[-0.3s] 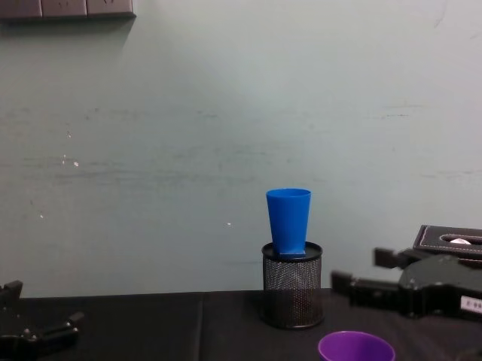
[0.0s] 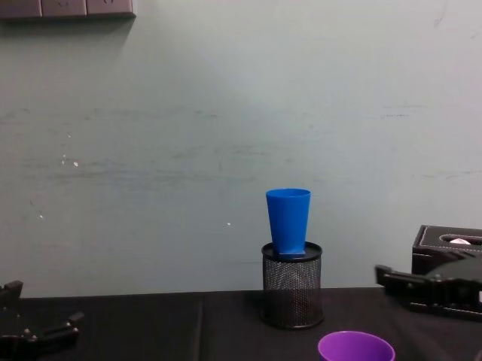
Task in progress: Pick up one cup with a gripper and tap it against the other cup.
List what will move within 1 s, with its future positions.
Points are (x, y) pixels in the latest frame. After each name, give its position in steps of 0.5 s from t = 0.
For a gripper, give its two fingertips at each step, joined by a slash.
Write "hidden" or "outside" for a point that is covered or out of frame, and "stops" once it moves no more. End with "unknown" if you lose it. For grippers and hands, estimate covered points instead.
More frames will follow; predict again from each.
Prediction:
robot's right gripper: (376, 275)/(429, 256) (401, 295)/(457, 279) (400, 294)/(456, 277)

